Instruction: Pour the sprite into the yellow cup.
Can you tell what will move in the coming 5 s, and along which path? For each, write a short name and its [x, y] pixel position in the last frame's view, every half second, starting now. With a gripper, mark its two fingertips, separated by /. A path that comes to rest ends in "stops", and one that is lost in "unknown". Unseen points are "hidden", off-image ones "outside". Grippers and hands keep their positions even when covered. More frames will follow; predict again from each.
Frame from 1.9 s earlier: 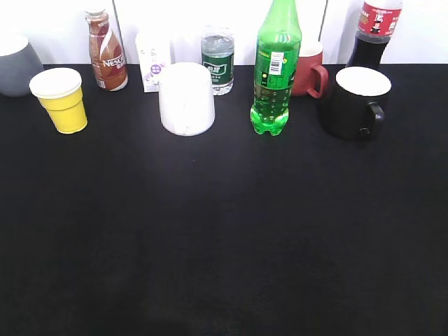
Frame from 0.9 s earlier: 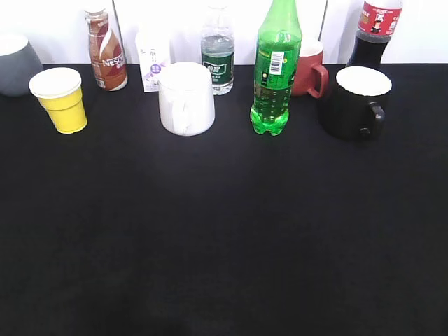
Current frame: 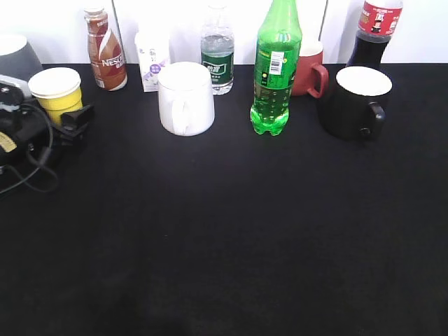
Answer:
yellow paper cup: [60, 100] [62, 100] [89, 121] [112, 134] [114, 136] [116, 138] [121, 141] [134, 148] [139, 158] stops
green Sprite bottle: [276, 66] [276, 66] [276, 66] [276, 66] [276, 63] [276, 61] [266, 57] [231, 53] [230, 60] [228, 55] [228, 55]
robot's left gripper: [56, 106]/[90, 113] [65, 96]/[89, 102] [106, 117]/[130, 132] [127, 126]/[149, 143] [127, 126]/[149, 143] [127, 126]/[149, 143] [136, 123]/[156, 144] [157, 135]/[174, 161] [164, 147]/[179, 175] stops
robot's right gripper: outside outside outside [289, 78]/[331, 74] [256, 82]/[295, 83] [253, 80]/[279, 79] [242, 98]/[268, 79] [237, 81]/[253, 48] [255, 62]/[263, 26] [254, 51]/[261, 15] [254, 50]/[261, 15]

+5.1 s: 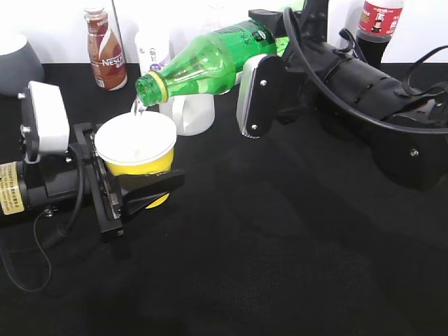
yellow paper cup: [138, 158] [137, 154] [100, 111] [77, 105] [53, 99] [52, 101] stops
green Sprite bottle: [227, 55] [225, 49] [265, 29] [266, 33] [267, 36] [284, 39] [302, 42] [271, 55] [265, 62] stops
robot's left gripper: [163, 147]/[178, 175] [161, 144]/[177, 171] [116, 108]/[141, 119] [83, 96]/[110, 103] [51, 98]/[78, 103] [42, 118]/[76, 124] outside/[33, 115] outside/[30, 105] outside/[30, 106] outside/[30, 136] outside
robot's right gripper: [254, 50]/[261, 15] [252, 50]/[262, 15] [243, 41]/[272, 29] [242, 42]/[271, 35] [243, 42]/[271, 35] [243, 42]/[271, 35] [283, 50]/[310, 50] [251, 70]/[274, 68] [243, 78]/[278, 75] [260, 92]/[297, 87] [402, 175]/outside

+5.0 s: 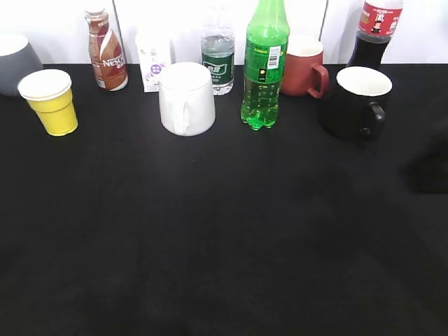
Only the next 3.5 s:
robot's right gripper: [402, 175]/outside outside stops

